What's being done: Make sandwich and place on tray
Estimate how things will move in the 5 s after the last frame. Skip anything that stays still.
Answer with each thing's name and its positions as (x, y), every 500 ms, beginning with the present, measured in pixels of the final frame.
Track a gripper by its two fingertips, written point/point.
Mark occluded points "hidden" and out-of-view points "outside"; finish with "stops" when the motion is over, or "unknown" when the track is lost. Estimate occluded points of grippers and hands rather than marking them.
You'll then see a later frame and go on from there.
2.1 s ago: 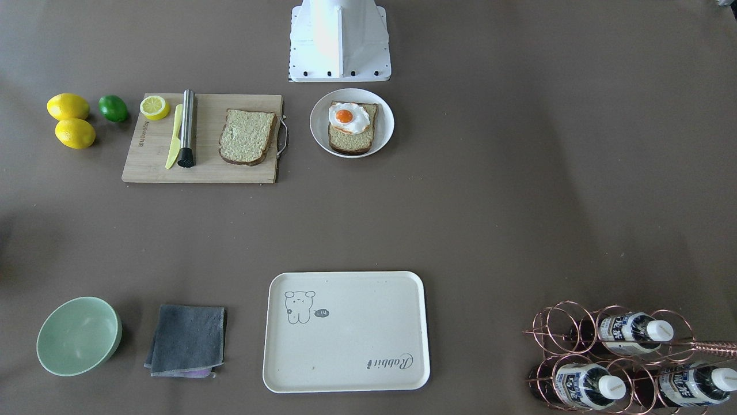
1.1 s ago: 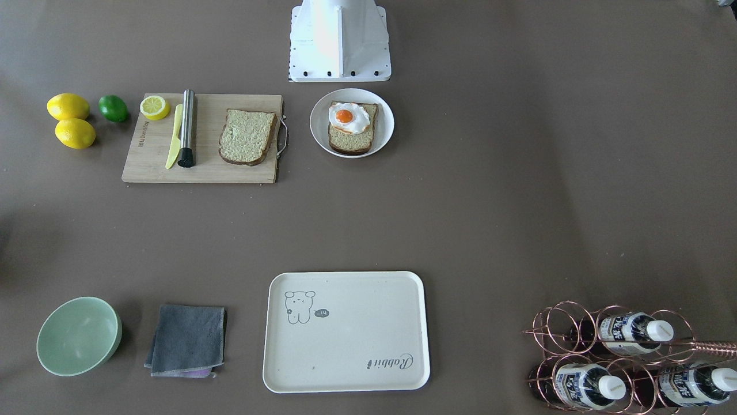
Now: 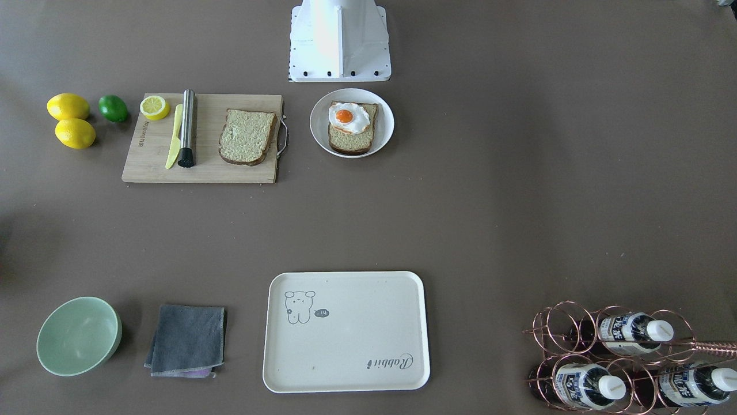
robot's left gripper: outside outside (734, 202)/(687, 181) (599, 220)/(554, 200) (483, 202)/(441, 189) (436, 186)/(395, 173) (430, 184)/(390, 171) stops
robot's right gripper: outside outside outside outside (39, 169)/outside (154, 143)/(119, 141) (219, 114)/(186, 113) (238, 108)/(209, 109) (240, 116)/(216, 117) (238, 120)/(220, 121) (240, 119)/(223, 120)

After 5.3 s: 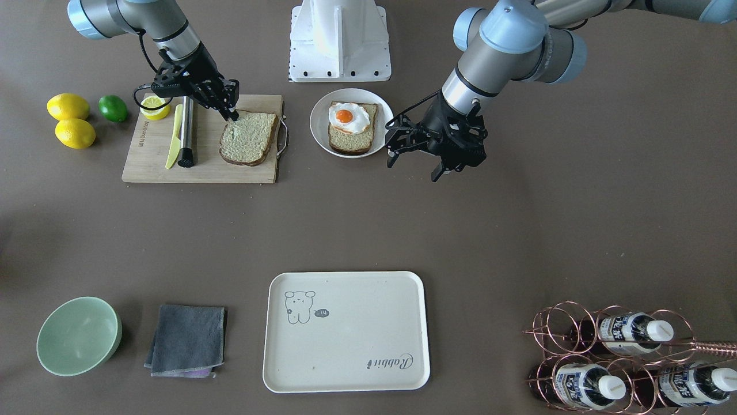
plain bread slice: (248, 137) (255, 136) (262, 134) (292, 125) (327, 114) (349, 110) (354, 114) (357, 118) stops
robot's right gripper: (238, 119)/(228, 120) (234, 120)/(232, 120) (244, 109)/(242, 109) (299, 95)/(298, 95) (329, 84)/(327, 85) (336, 87)/(335, 87) (343, 92)/(342, 93) (340, 97)/(339, 98) (342, 101)/(319, 108) (290, 131)/(254, 137) (172, 175)/(127, 177)

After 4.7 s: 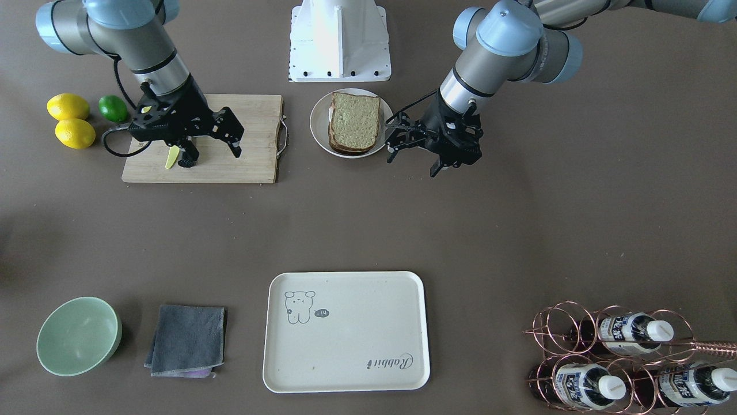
plain bread slice: (355, 121) (355, 121) (355, 121) (355, 121) (355, 121) (355, 121) (355, 121) (351, 130) (348, 140) (344, 150) (342, 203)
white round plate: (351, 122) (351, 122) (351, 122) (351, 122) (351, 122) (351, 122) (351, 122) (348, 132) (343, 142) (339, 153) (339, 205)
bread slice with fried egg: (352, 127) (352, 127) (352, 127) (352, 127) (352, 127) (352, 127) (352, 127) (349, 136) (344, 146) (340, 156) (339, 209)
robot's left gripper: (424, 177)/(384, 164) (418, 165)/(380, 153) (413, 154)/(377, 144) (417, 148)/(388, 141) (405, 141)/(384, 135) (395, 134)/(380, 129) (391, 131)/(380, 128) (381, 128)/(380, 128) (377, 133)/(376, 133) (380, 156)/(379, 156) (385, 216)/(384, 215)
robot's right gripper: (242, 154)/(203, 157) (101, 182)/(50, 185) outside outside outside stops

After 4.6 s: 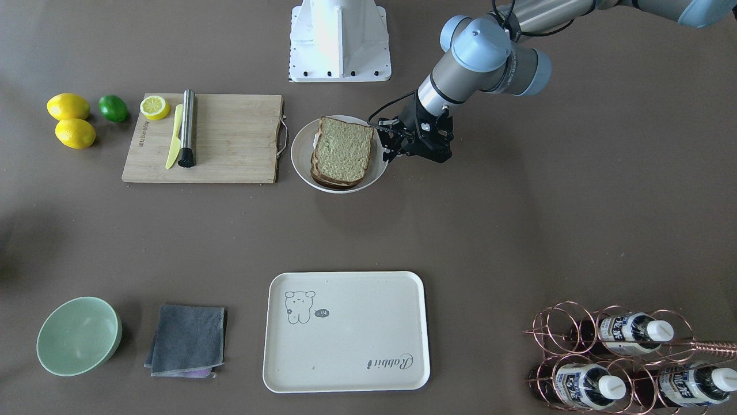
plain bread slice: (343, 151) (342, 212) (341, 274) (346, 311) (356, 330) stops
white round plate: (339, 154) (339, 214) (339, 274) (343, 311) (350, 328) stops
bread slice with fried egg: (340, 158) (339, 218) (339, 279) (343, 315) (351, 332) stops
robot's left gripper: (381, 164)/(380, 163) (386, 226)/(385, 226) (390, 282)/(388, 282) (394, 321)/(393, 321) (400, 333)/(399, 333) (396, 323)/(368, 318) (417, 294)/(370, 286) (516, 271)/(469, 259) (662, 266)/(612, 249) outside outside

